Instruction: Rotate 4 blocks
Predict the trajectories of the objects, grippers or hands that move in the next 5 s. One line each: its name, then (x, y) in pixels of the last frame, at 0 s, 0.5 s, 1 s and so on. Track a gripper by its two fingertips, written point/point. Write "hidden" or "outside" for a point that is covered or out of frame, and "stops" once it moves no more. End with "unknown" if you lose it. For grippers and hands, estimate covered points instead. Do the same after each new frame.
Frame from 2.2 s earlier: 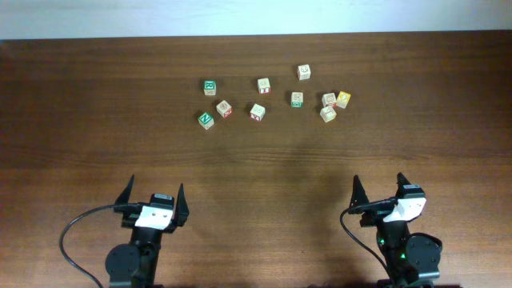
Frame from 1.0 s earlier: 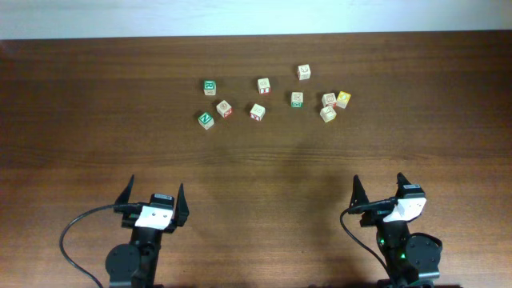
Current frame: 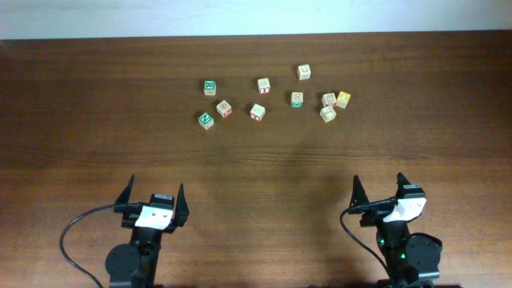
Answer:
cream block with yellow side: (328, 114) (328, 114) (328, 114) (328, 114) (328, 114) (328, 114) (328, 114) (329, 116) (330, 119) (321, 139) (319, 155)
robot's left gripper: (136, 177)/(180, 185) (137, 177)/(181, 185) (158, 174)/(199, 191) (154, 156)/(197, 179) (153, 109)/(194, 133) (174, 69)/(210, 92) (182, 69)/(216, 92) stops
robot's right gripper: (356, 177)/(397, 174) (356, 177)/(397, 174) (353, 178)/(392, 173) (363, 171)/(407, 165) (360, 140)/(405, 134) (336, 91)/(375, 85) (324, 95)/(352, 92) (318, 108)/(333, 106) (327, 115)/(333, 114) (311, 151)/(318, 151) (308, 149)/(325, 150)

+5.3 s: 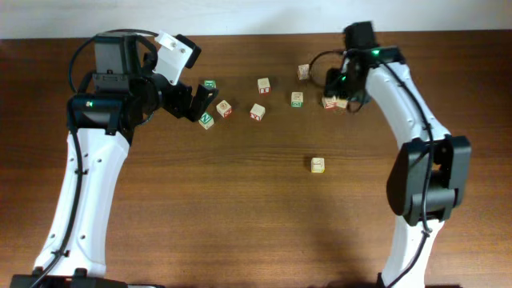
yellow-topped block: (342, 101) (341, 103) (341, 112) (338, 152) (330, 162) (329, 159) (329, 159) (329, 159) (329, 159) (329, 159) hidden
cream block with red letter: (224, 109) (224, 109) (224, 109) (224, 109) (224, 109) (224, 109) (224, 109) (224, 109) hidden hidden (249, 134)
robot's right gripper: (327, 90)/(348, 93) (334, 87)/(353, 92) (340, 104)/(346, 106) (332, 147)/(340, 148) (323, 157)/(335, 157) (321, 153)/(334, 153) (268, 110)/(284, 109) (224, 96)/(246, 91) (218, 104)/(236, 98) (222, 108)/(229, 106) (242, 138)/(248, 136)

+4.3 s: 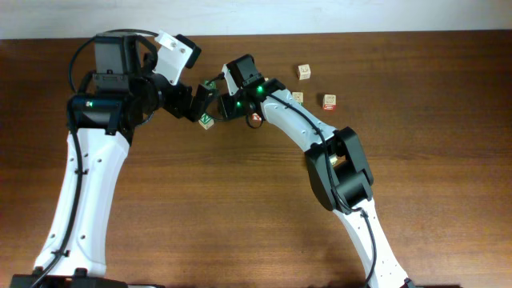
cream block with red letter: hidden (242, 126) (271, 158) (281, 162) (291, 166) stops
green N block: (206, 121) (206, 121) (206, 121) (206, 121) (206, 121) (206, 121) (206, 121) hidden (265, 169) (270, 168) (263, 167)
robot's right gripper: (218, 109)/(233, 105) (229, 119)/(235, 117) (264, 160)/(275, 158) (282, 167)/(301, 160) (245, 137)/(266, 133) (208, 116)/(231, 109) (200, 121)/(219, 114) (210, 125)/(217, 122) (253, 173)/(265, 169) (267, 176)/(280, 170) (264, 163)/(275, 159)

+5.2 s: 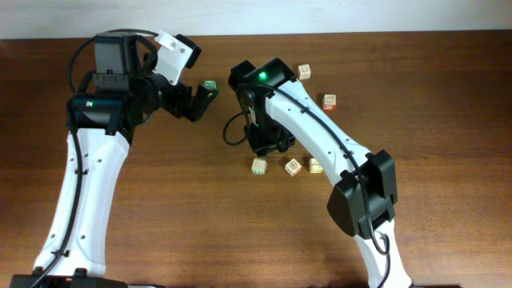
green N block: (259, 166) (254, 178) (254, 178) (254, 178) (254, 178) hidden hidden hidden hidden (273, 166) (273, 166)
robot's right gripper: (264, 156)/(279, 150) (265, 163)/(272, 161) (276, 145)/(280, 144) (257, 158)/(261, 157) (241, 177)/(244, 177) (248, 183)/(248, 183) (261, 172)/(261, 172) (265, 169)/(265, 169) (268, 163)/(268, 163) (296, 162)/(296, 162) (301, 167)/(301, 167)

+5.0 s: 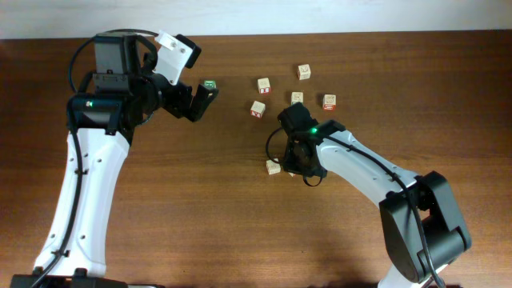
cream block with red letter: (293, 167) (290, 167) (289, 167) (289, 168) (289, 168) (281, 169) (275, 170) (274, 170) hidden hidden hidden
green N block: (273, 166) (273, 166) (273, 166) (273, 166) (273, 166) (268, 167) (263, 168) stops
robot's right gripper: (301, 167)/(301, 167) (297, 162)/(297, 162) (289, 157)/(290, 157) (293, 153)/(294, 153) (296, 163)/(296, 163) (287, 163)/(287, 163) (282, 167)/(282, 167) (277, 180)/(278, 180) (273, 182)/(274, 182) (272, 177)/(272, 178) (272, 176)/(273, 176)

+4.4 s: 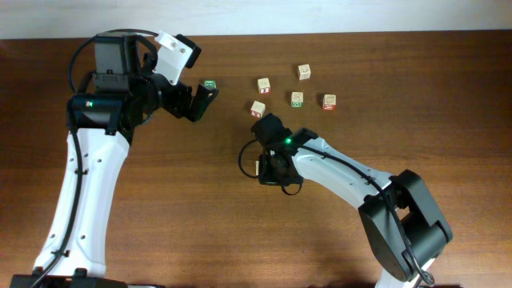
cream block with yellow side: hidden hidden hidden (316, 166) (316, 166) (316, 166) (316, 166) (316, 166) (316, 166) (306, 166) (294, 167)
robot's right gripper: (273, 178)/(273, 178) (272, 176)/(272, 176) (273, 177)/(273, 177) (282, 167)/(283, 167) (281, 170)/(282, 170) (280, 170)/(280, 170) (308, 152)/(314, 152) (320, 165)/(326, 164) (316, 163)/(322, 163) (308, 164)/(312, 164) (292, 166)/(296, 166)

